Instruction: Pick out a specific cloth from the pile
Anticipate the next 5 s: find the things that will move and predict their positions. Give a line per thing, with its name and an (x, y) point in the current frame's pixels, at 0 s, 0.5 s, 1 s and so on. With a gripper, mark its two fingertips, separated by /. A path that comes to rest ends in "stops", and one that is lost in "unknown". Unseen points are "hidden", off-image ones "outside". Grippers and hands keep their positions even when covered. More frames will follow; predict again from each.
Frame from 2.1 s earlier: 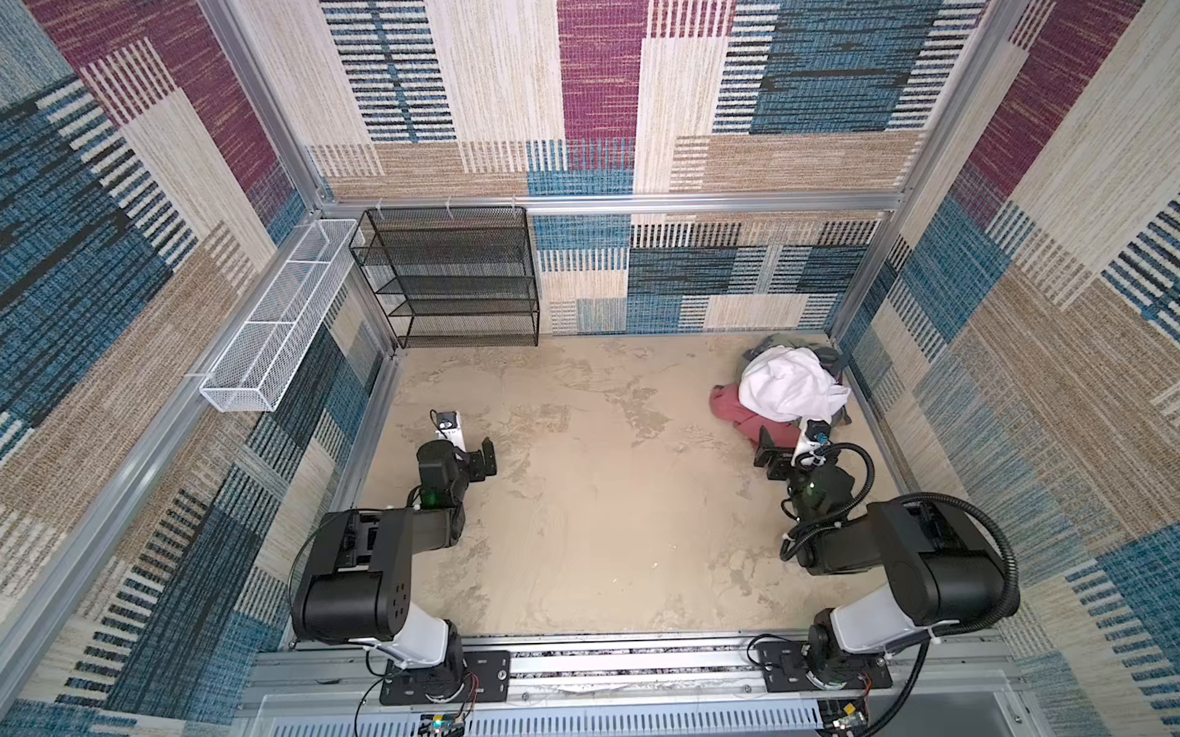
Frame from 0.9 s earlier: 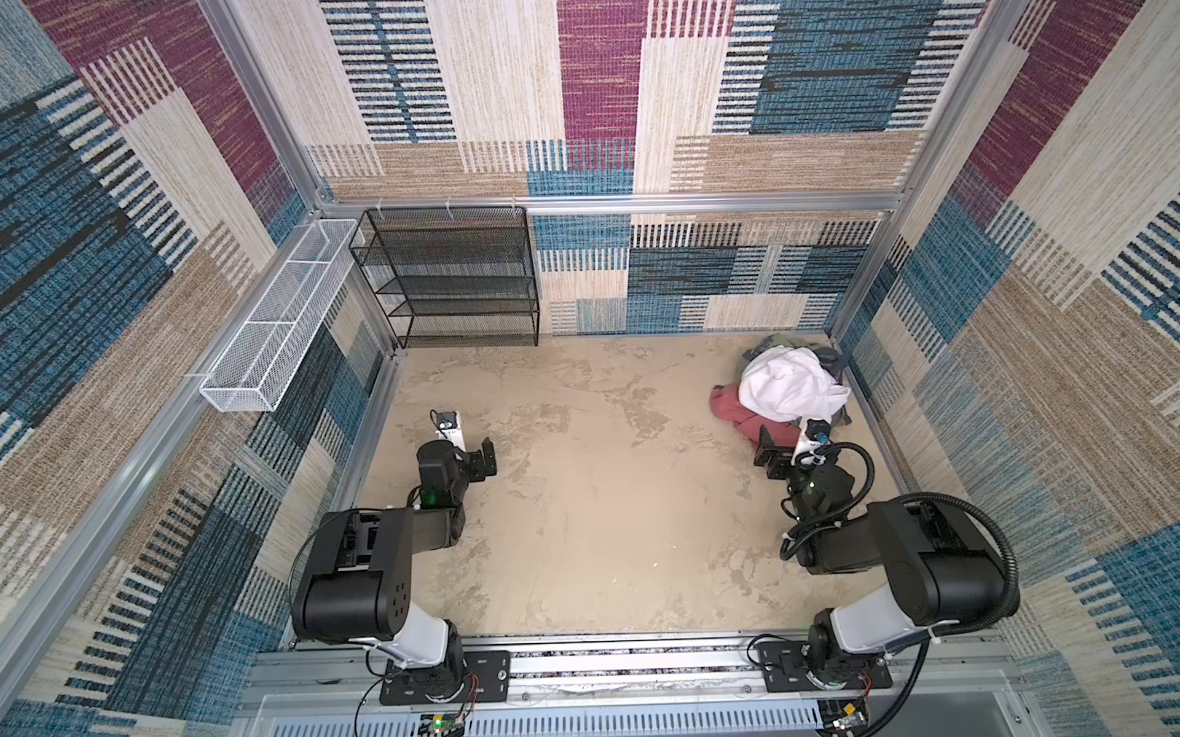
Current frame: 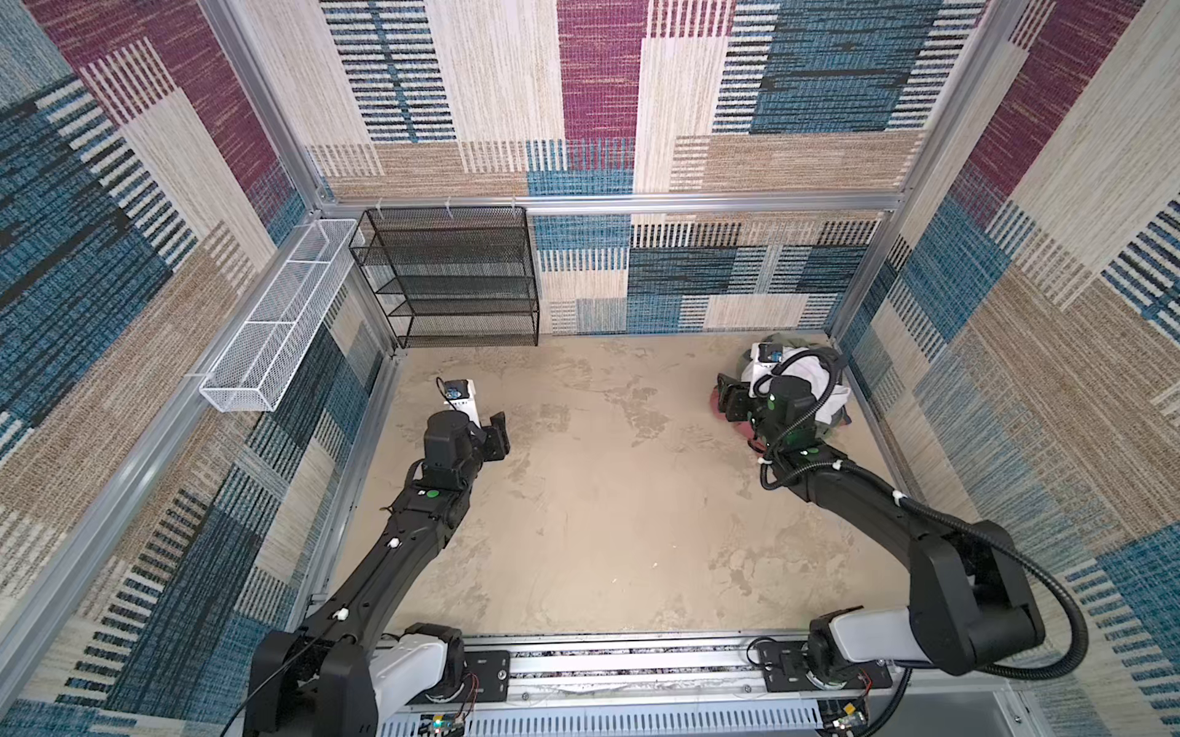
red cloth with dark trim: (756, 416) (756, 416) (761, 422) (761, 422) (761, 422) (760, 424) (723, 392) (730, 381) (737, 368) (743, 354) (729, 334)
white cloth: (795, 385) (800, 385) (802, 382) (798, 380) (798, 379) (802, 376) (813, 400) (826, 424) (833, 424) (839, 424) (843, 422)
olive green cloth: (795, 368) (795, 368) (795, 368) (795, 368) (795, 369) (796, 372) (785, 391) stops
robot's left gripper: (470, 419)/(501, 415) (485, 441)/(514, 435) (486, 444)/(515, 438) (486, 446)/(515, 441) (486, 446)/(516, 441) (486, 441)/(516, 436) (488, 427)/(518, 423) (489, 425)/(519, 421) (489, 423)/(519, 418) (489, 419)/(519, 414) (487, 413)/(517, 408)
robot's right gripper: (720, 377)/(752, 376) (704, 397)/(729, 397) (711, 396)/(732, 396) (718, 399)/(732, 399) (726, 398)/(728, 398) (746, 371)/(747, 371) (760, 339)/(761, 339) (763, 324)/(765, 324) (770, 301)/(771, 301) (776, 271)/(777, 271) (755, 244)/(756, 244)

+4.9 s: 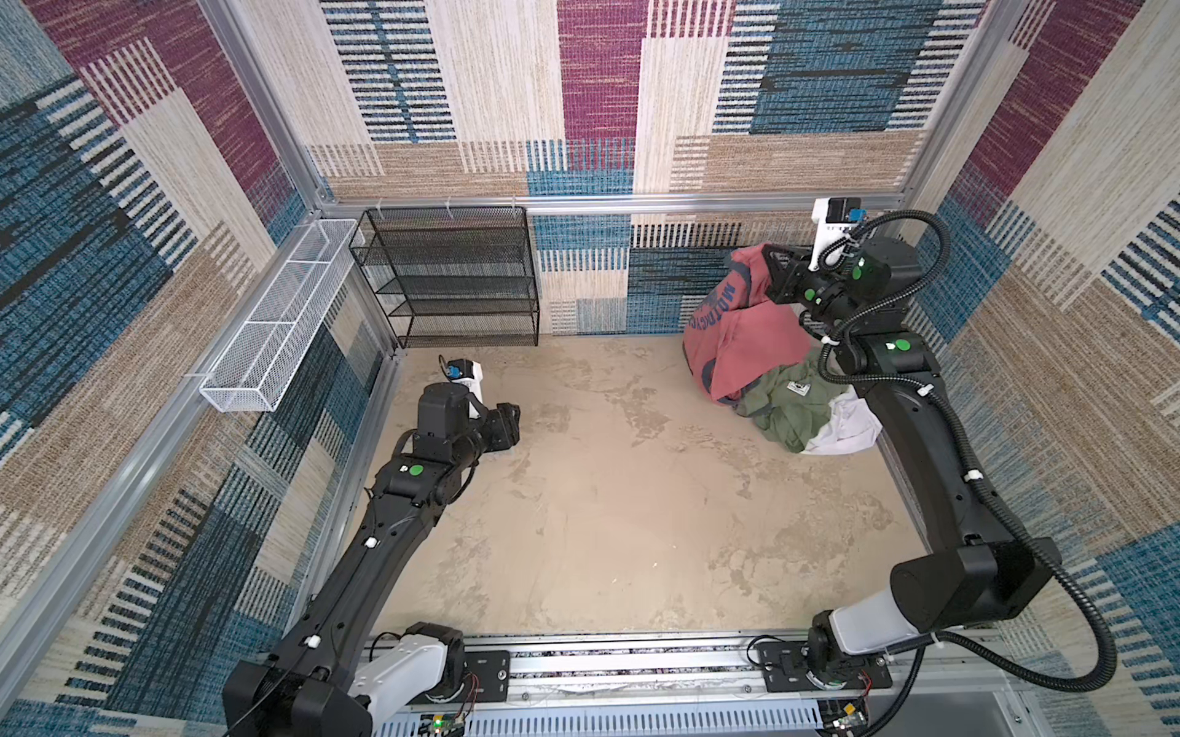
red cloth with dark trim: (741, 333) (651, 337) (542, 352) (514, 418) (500, 449) (490, 464) stops
robot's left gripper: (488, 414)/(518, 410) (460, 419)/(493, 413) (436, 427)/(467, 418) (437, 438)/(467, 428) (439, 451)/(470, 440) (486, 455)/(514, 449) (505, 440)/(533, 435) (494, 387)/(521, 383) (492, 394)/(517, 393) stops
robot's right gripper: (764, 248)/(765, 248) (655, 240)/(656, 239) (554, 262)/(555, 262) (495, 353)/(496, 352) (460, 402)/(477, 390) (534, 421)/(555, 409) (585, 422)/(605, 414) (615, 409)/(635, 403) (625, 400)/(644, 396) stops

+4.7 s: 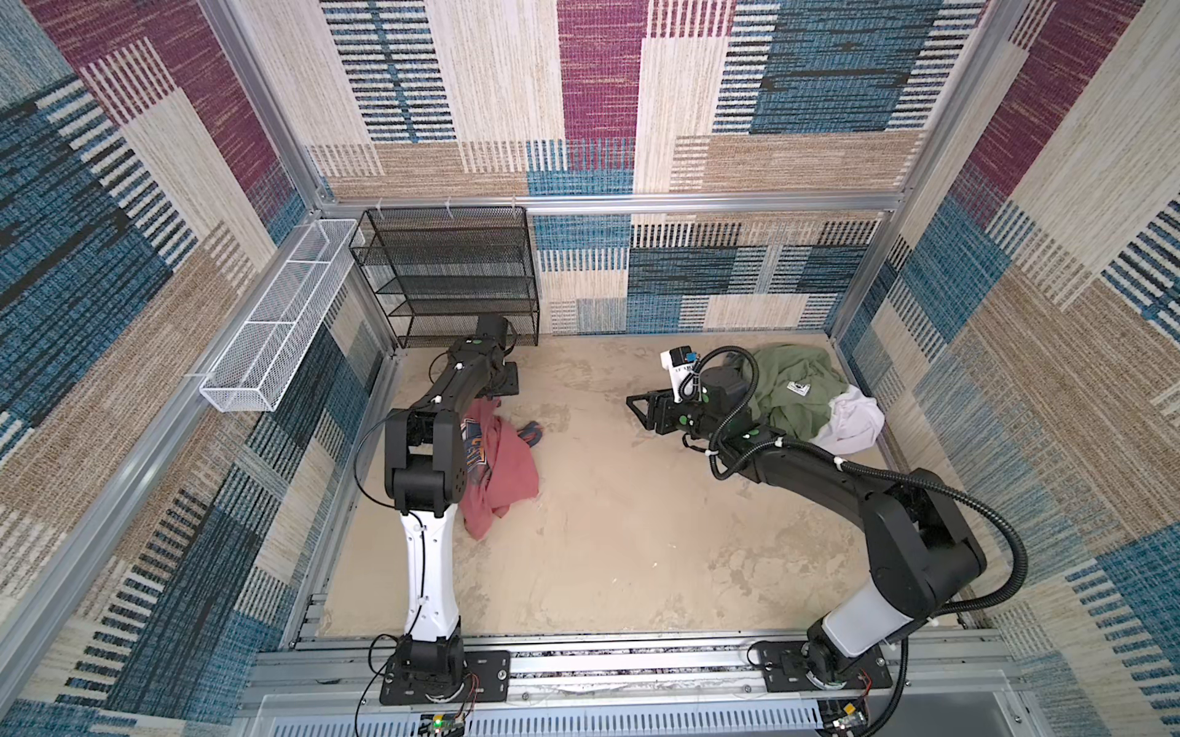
red cloth with dark trim: (490, 464) (490, 464) (490, 464) (499, 447) (509, 407) (513, 392) (512, 402) stops
robot's left gripper: (486, 389)/(510, 388) (485, 393)/(508, 392) (492, 394)/(499, 394) (507, 371)/(509, 370) (508, 305)/(510, 305) (499, 345)/(500, 345) (477, 413)/(479, 413) (470, 428)/(471, 427) (452, 406)/(474, 401) (534, 377)/(556, 378) (570, 375)/(595, 378)
robot's right gripper: (627, 401)/(647, 396) (627, 401)/(646, 396) (627, 401)/(646, 396) (632, 391)/(651, 386) (637, 383)/(657, 378) (638, 382)/(658, 377) (637, 387)/(655, 381) (635, 389)/(653, 384) (637, 392)/(655, 388) (640, 392)/(660, 386) (664, 393)/(684, 389)

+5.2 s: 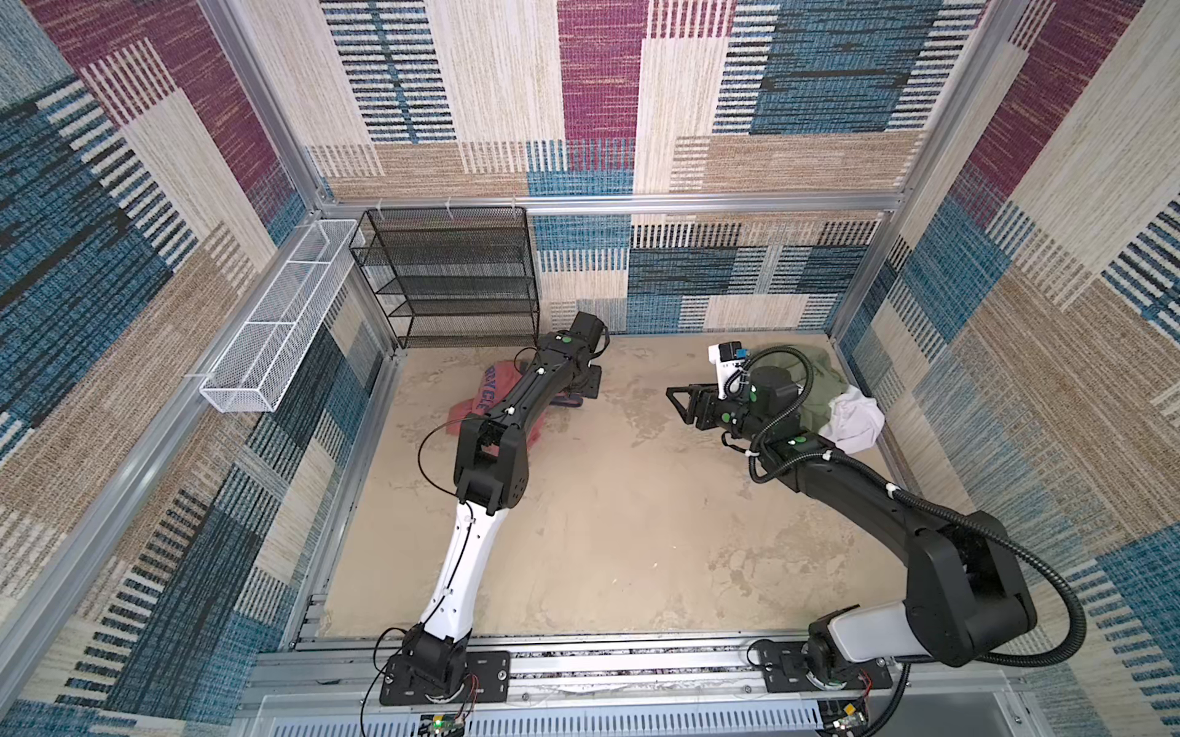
robot's left gripper: (566, 385)/(590, 390) (565, 395)/(585, 398) (572, 399)/(574, 399) (533, 382)/(535, 382) (471, 402)/(473, 401) (463, 427)/(465, 427) (460, 442)/(471, 436) (443, 438)/(471, 425) (448, 441)/(478, 434) (446, 447)/(476, 444) (451, 450)/(480, 448)
robot's right gripper: (667, 391)/(687, 389) (668, 392)/(688, 390) (669, 390)/(689, 388) (671, 389)/(690, 386) (670, 387)/(689, 385) (670, 386)/(689, 384) (672, 392)/(691, 390) (680, 394)/(703, 393) (742, 402)/(777, 407) (771, 428)/(810, 436) (784, 432)/(824, 440)

